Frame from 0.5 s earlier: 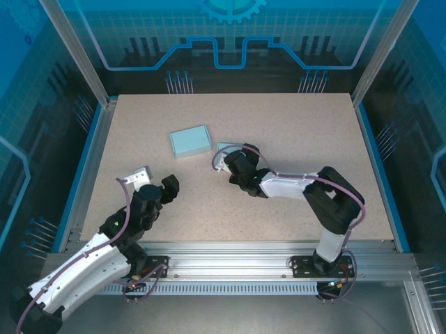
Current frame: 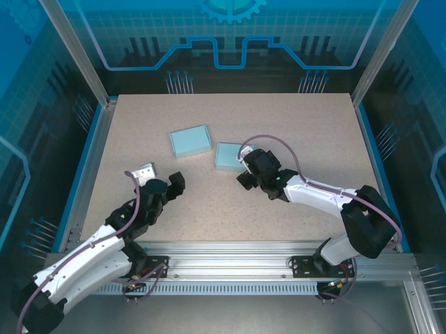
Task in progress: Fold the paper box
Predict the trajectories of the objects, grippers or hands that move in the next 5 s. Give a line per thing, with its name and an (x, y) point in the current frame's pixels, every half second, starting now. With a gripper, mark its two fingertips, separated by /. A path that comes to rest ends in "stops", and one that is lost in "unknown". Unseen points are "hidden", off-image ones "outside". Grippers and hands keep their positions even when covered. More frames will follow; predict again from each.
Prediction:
robot's left gripper: (153, 182)/(176, 174) (157, 179)/(180, 171) (158, 178)/(181, 170) (157, 175)/(181, 168) (138, 158)/(163, 152) (136, 160)/(161, 156) (148, 158)/(171, 159) (146, 154)/(169, 154) stops
robot's right gripper: (245, 174)/(265, 158) (253, 183)/(274, 173) (252, 165)/(275, 160) (253, 166)/(276, 161) (295, 158)/(323, 160) (315, 169)/(342, 173) (315, 166)/(342, 170) (307, 163)/(333, 164) (297, 158)/(322, 155) (283, 162)/(305, 154) (286, 157)/(308, 152)

